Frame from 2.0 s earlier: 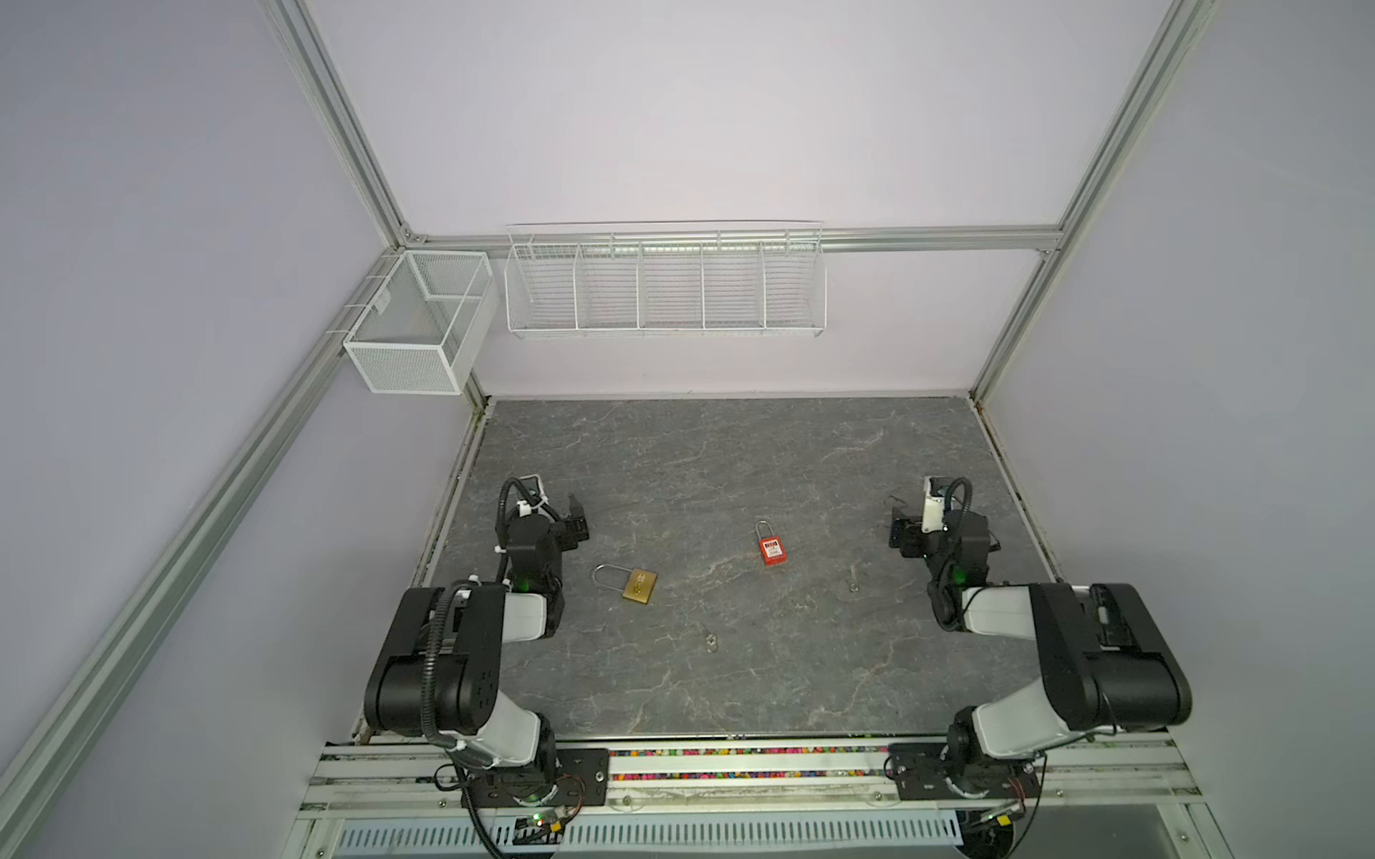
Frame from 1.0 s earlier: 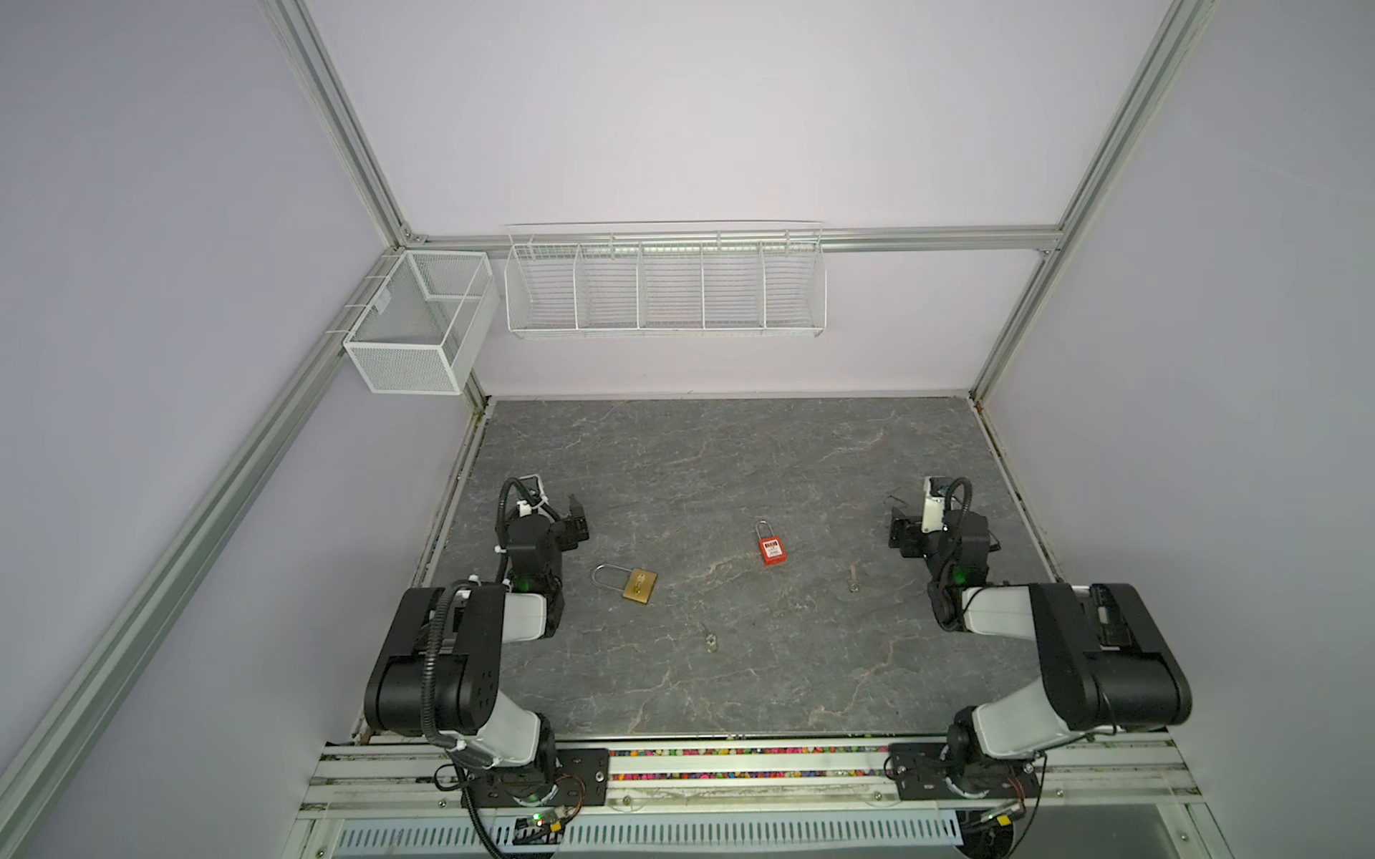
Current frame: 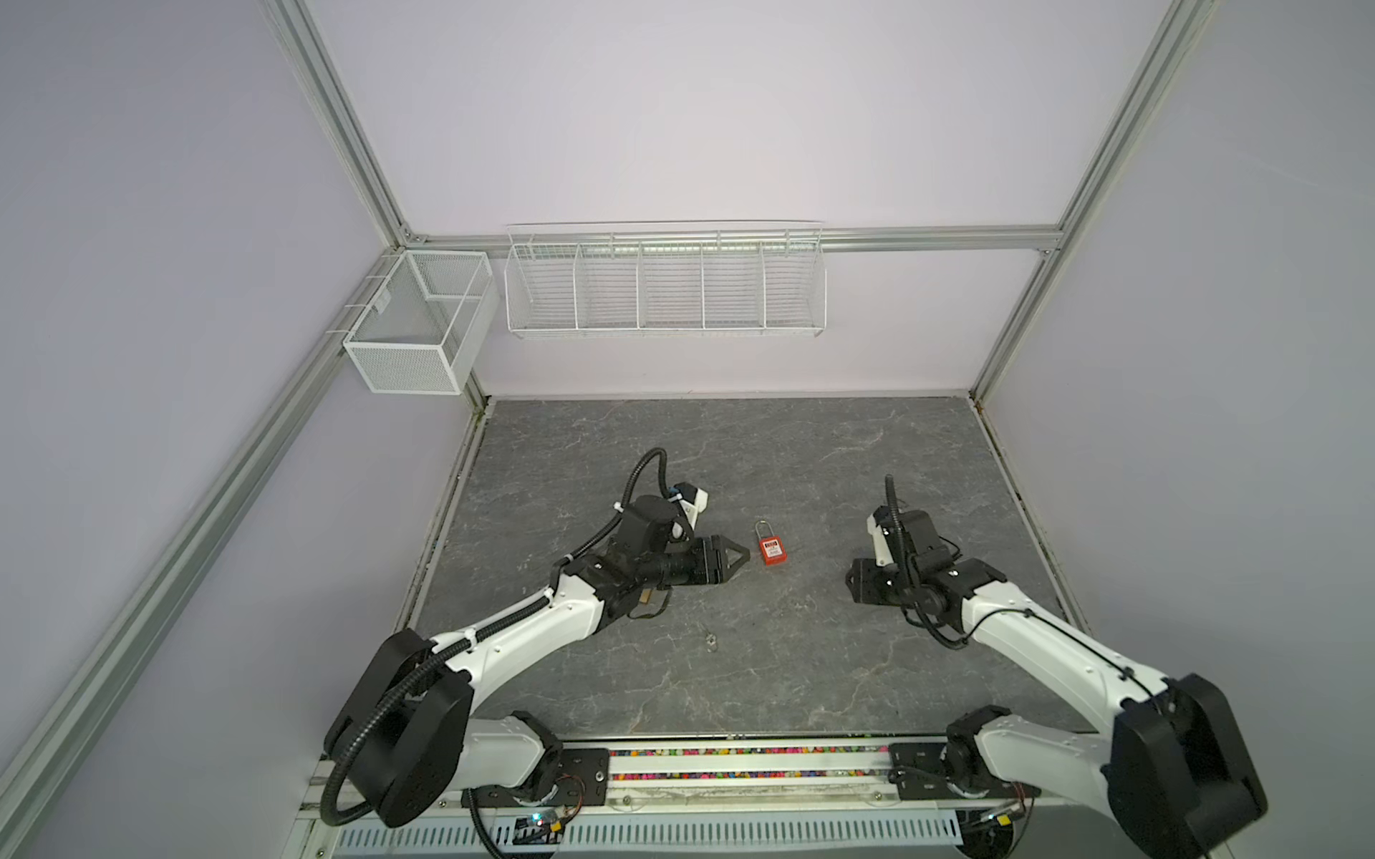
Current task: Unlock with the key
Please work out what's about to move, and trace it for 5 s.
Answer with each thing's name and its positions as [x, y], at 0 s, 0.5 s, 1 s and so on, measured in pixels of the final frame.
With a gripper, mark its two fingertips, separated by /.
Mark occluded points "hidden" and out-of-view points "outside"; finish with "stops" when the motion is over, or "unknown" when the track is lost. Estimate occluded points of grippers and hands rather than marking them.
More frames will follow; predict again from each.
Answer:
robot's left gripper: [720, 557]/[746, 555] [730, 554]/[754, 550] [733, 550]/[756, 546] [734, 550]/[757, 546] [734, 550]/[757, 547] [736, 549]/[758, 545] [776, 559]/[786, 551] [801, 560]/[805, 539] [821, 553]/[819, 528] [831, 551]/[828, 526] [831, 542]/[828, 527]
robot's right gripper: [847, 580]/[872, 582] [846, 586]/[866, 588] [851, 581]/[869, 583] [856, 583]/[869, 585] [851, 586]/[864, 588] [853, 586]/[860, 587] [853, 574]/[856, 575] [846, 541]/[848, 541] [840, 530]/[843, 530] [836, 518]/[838, 518] [824, 525]/[826, 525]

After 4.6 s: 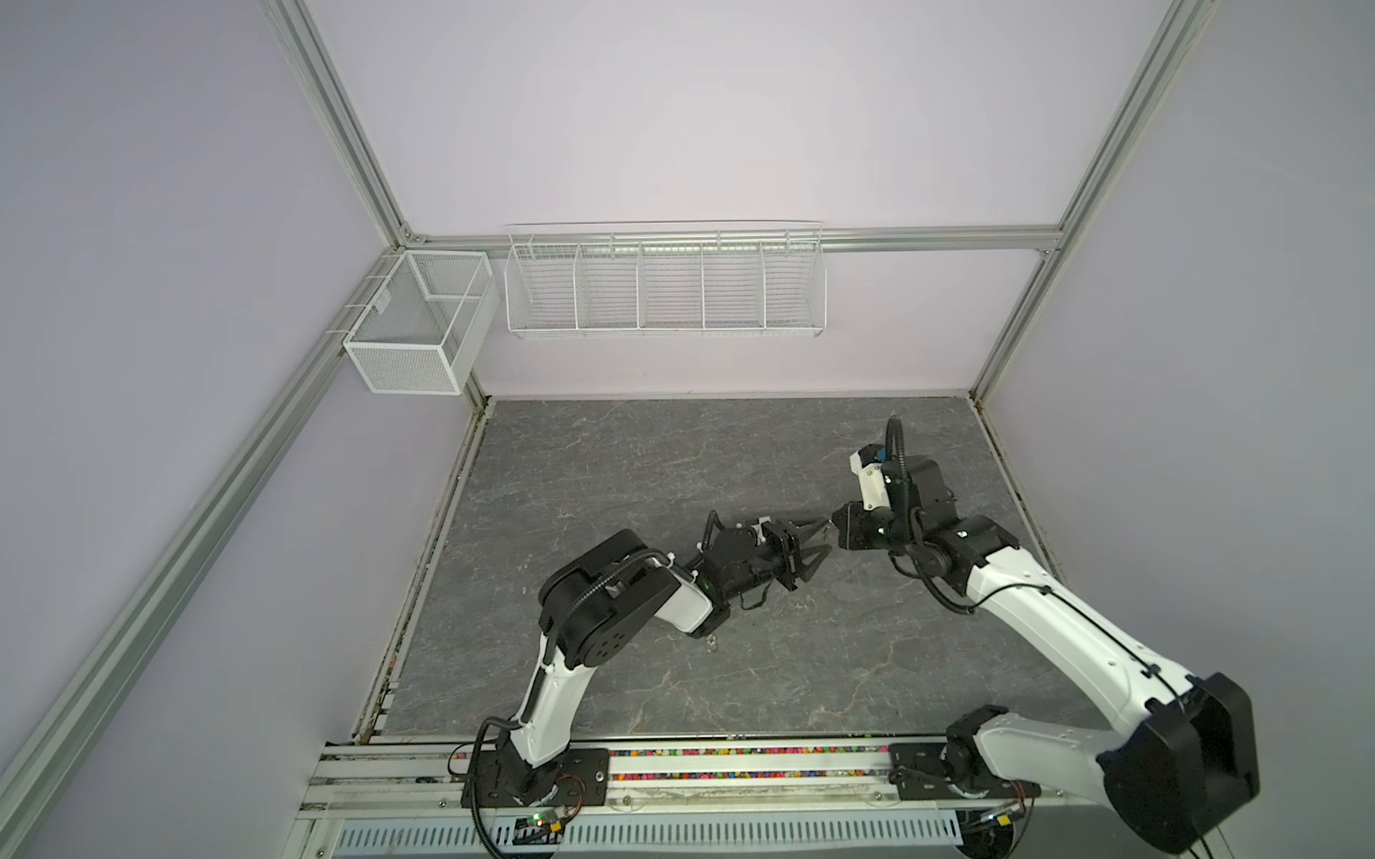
small silver key: [834, 526] [831, 531] [823, 527] [800, 497] [810, 503] [807, 508] [805, 512] [805, 516] [812, 522] stops
robot's left gripper: [831, 549]/[828, 524] [830, 538]/[828, 529] [828, 531]/[828, 529] [801, 497]/[802, 495] [814, 500]/[815, 500] [817, 502]/[818, 502] [814, 498]/[815, 498] [756, 484]/[782, 480] [727, 499]/[776, 492] [771, 552]/[794, 546] [790, 513]/[794, 515]
robot's right gripper: [833, 518]/[835, 518] [826, 530]/[828, 530] [836, 538]/[842, 538] [846, 521]/[862, 521] [811, 511]/[816, 512] [807, 516]/[810, 516] [803, 517]/[804, 517] [811, 529]/[812, 529] [842, 578]/[843, 578] [842, 577]/[843, 577] [825, 535]/[826, 535]

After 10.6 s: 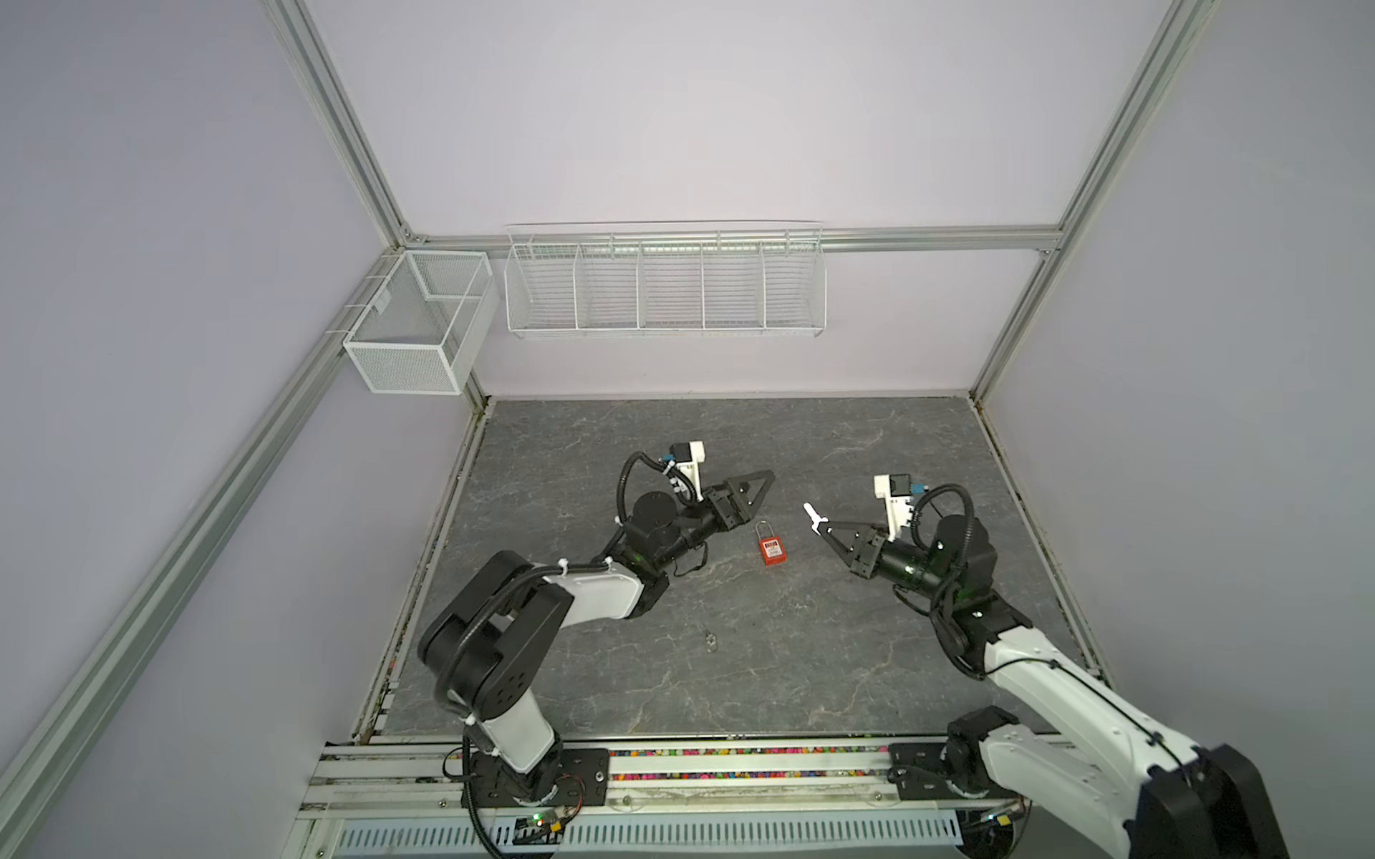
red padlock: [769, 548] [769, 548] [769, 548] [769, 548] [769, 548] [769, 550] [758, 541] [745, 530] [750, 511] stops
small silver key: [812, 515] [851, 569] [853, 579] [856, 589] [859, 593] [861, 595] [830, 581] [792, 563] [780, 550] [777, 544] [773, 539]
robot's left gripper: [749, 485]/[773, 478] [738, 479]/[799, 485] [738, 500]/[794, 497] [749, 548]/[780, 540] [759, 552]/[784, 543] [763, 553]/[780, 549] [755, 545]/[773, 540] [736, 532]/[748, 519] [742, 514]/[753, 500] stops
robot's right gripper: [819, 526]/[820, 526] [856, 577]/[858, 577] [861, 592]/[863, 592] [861, 602]/[862, 602] [864, 603]/[865, 603] [865, 605]/[866, 605] [843, 598]/[844, 598] [792, 572]/[794, 571] [783, 554]/[784, 554] stops

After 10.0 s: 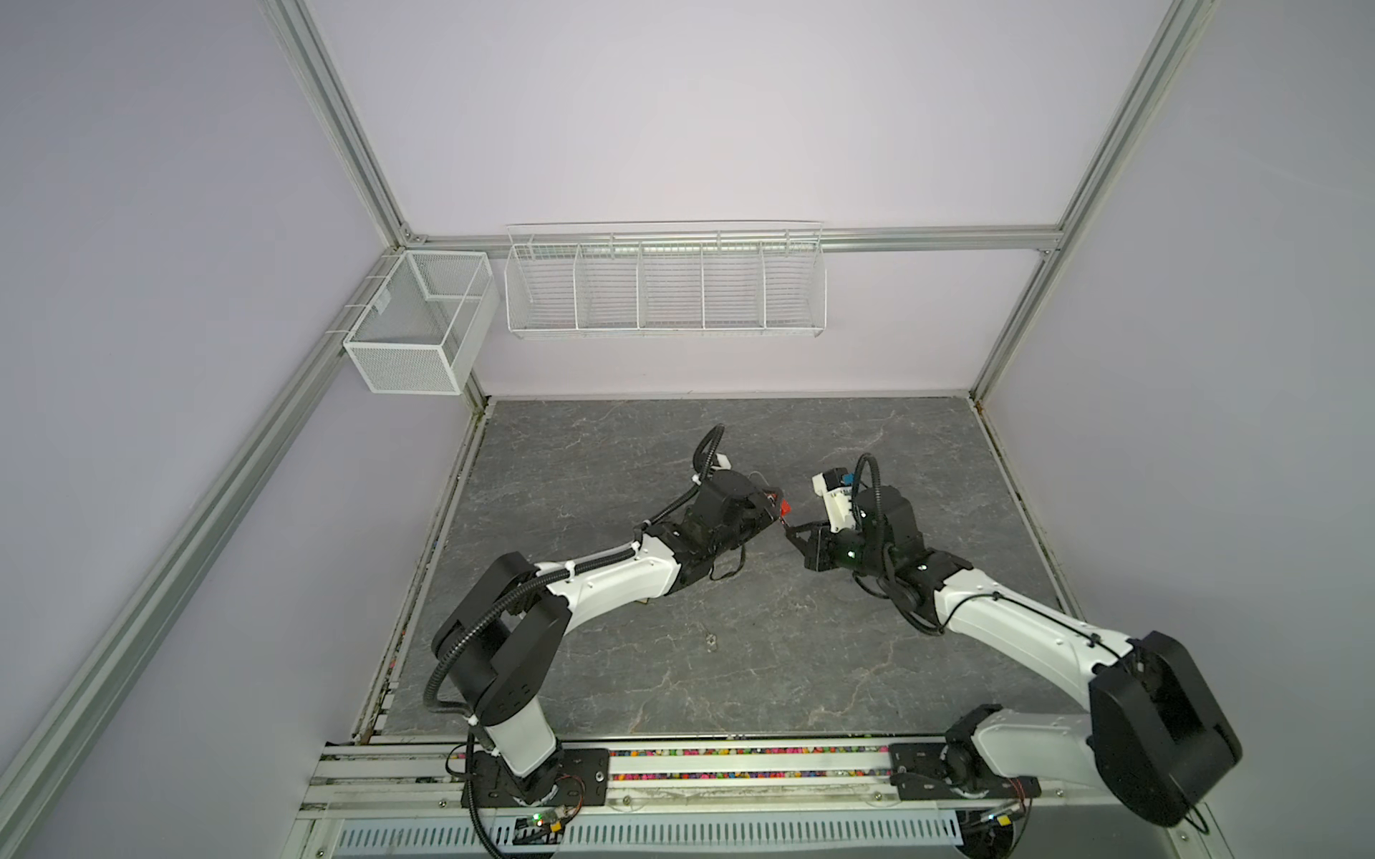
red padlock: [776, 503] [781, 502] [786, 501] [785, 497] [777, 486] [772, 473] [773, 465] [776, 464] [766, 480] [749, 513] [743, 535]
small silver key: [784, 526] [791, 525] [793, 523] [792, 519] [783, 508] [777, 495] [777, 486] [778, 488] [767, 506] [752, 522] hidden
robot's left gripper: [768, 509]/[782, 499] [779, 509]/[792, 500] [782, 510]/[793, 499] [780, 508]/[792, 498] [769, 494]/[781, 487] [767, 471]/[776, 468] [770, 464]/[774, 464] [781, 458]/[783, 460] [769, 481]/[774, 481] [743, 524]/[760, 526] [724, 533]/[742, 538]
robot's right gripper: [788, 531]/[789, 531] [799, 533]/[800, 532] [795, 524]/[797, 523] [792, 520]/[794, 520] [780, 511]/[781, 511] [774, 492]/[775, 492] [775, 486]/[775, 486] [779, 480]/[778, 480] [788, 489]/[786, 488] [785, 483]/[805, 474] [757, 526]/[771, 521]

